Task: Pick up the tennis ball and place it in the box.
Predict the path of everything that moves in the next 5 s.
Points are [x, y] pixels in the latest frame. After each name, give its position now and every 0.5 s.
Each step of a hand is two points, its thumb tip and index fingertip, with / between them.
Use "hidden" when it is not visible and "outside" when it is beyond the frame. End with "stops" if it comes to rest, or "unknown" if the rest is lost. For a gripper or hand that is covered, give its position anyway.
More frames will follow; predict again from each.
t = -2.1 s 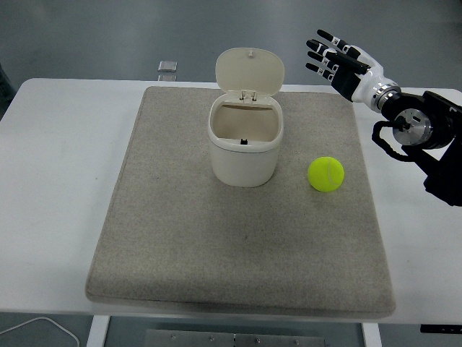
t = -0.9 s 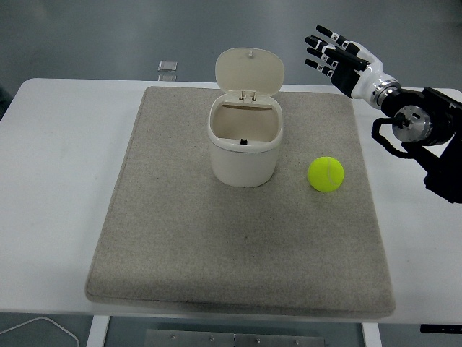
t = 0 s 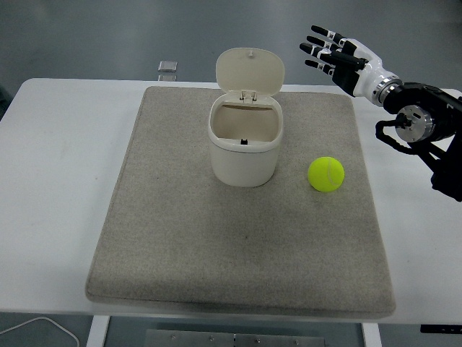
black and white robot hand: [300, 46]/[312, 27] [293, 58]/[304, 37] [293, 59]/[302, 33] [313, 86]/[315, 54] [325, 129]/[314, 90] [328, 156]/[310, 116] [327, 172]/[306, 132] [327, 181]/[303, 141] [329, 187]/[304, 146] [324, 197]/[300, 157] [323, 199]/[301, 167]

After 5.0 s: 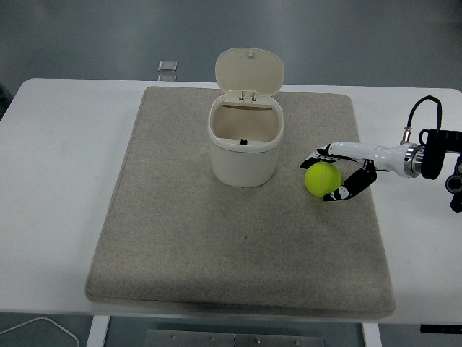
yellow tennis ball: [323, 180] [324, 181] [325, 179] [329, 150] [306, 108] [260, 99] [256, 108] [257, 112] [258, 117] [251, 136] [250, 136]
black and white robot hand: [323, 199]/[301, 167] [323, 200]/[303, 173] [323, 198]/[303, 172] [327, 169]/[304, 142] [304, 128]/[279, 99] [256, 120]/[235, 88] [251, 128]/[231, 97] [253, 132]/[232, 100] [256, 133]/[233, 95] [269, 132]/[242, 91] [323, 116]/[295, 79]

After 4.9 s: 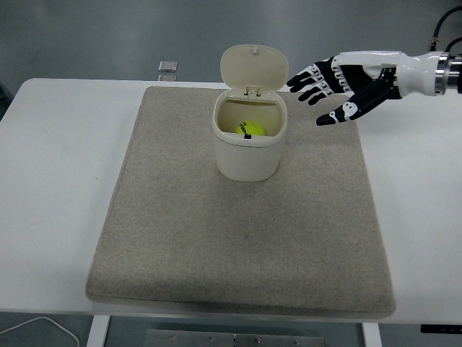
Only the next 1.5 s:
black and white robot hand: [317, 121]/[287, 84] [344, 89]/[329, 57] [342, 58]/[346, 36] [348, 57]/[350, 40]

